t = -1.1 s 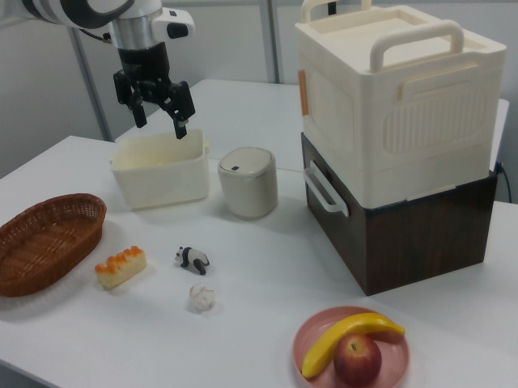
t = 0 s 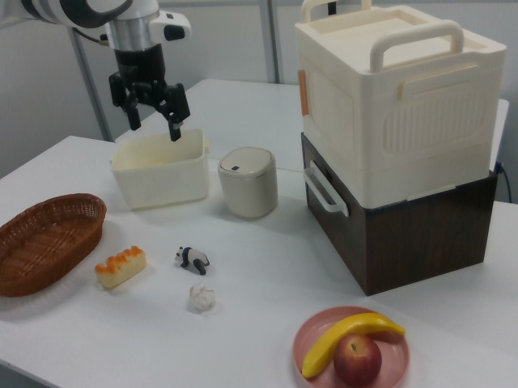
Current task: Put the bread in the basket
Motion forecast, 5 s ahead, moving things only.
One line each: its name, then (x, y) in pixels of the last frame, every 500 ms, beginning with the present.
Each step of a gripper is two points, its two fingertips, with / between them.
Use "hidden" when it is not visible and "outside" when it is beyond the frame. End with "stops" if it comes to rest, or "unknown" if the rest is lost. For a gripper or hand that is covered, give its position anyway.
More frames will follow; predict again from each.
bread with orange topping: (121, 268) (121, 268) (121, 268) (121, 268) (121, 268) (121, 267) (122, 263) (123, 259) (106, 245) (79, 225) (51, 204)
gripper: (177, 138)/(140, 129) (141, 166)/(106, 158) (130, 197)/(100, 186) (125, 223)/(100, 211) (130, 238)/(105, 227) (127, 259)/(101, 251) (133, 264)/(110, 257) (129, 262)/(122, 260) (139, 221)/(136, 220) (111, 194)/(107, 193) (60, 188)/(56, 188)

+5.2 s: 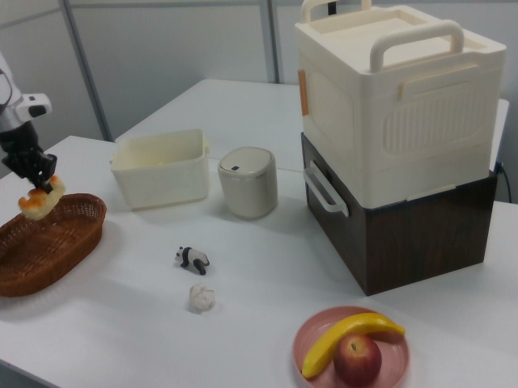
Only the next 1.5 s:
bread with orange topping: (42, 198) (67, 216) (79, 224) (80, 225)
gripper: (47, 193)/(43, 192) (47, 201)/(17, 200) (80, 183)/(50, 182) (159, 139)/(126, 135)

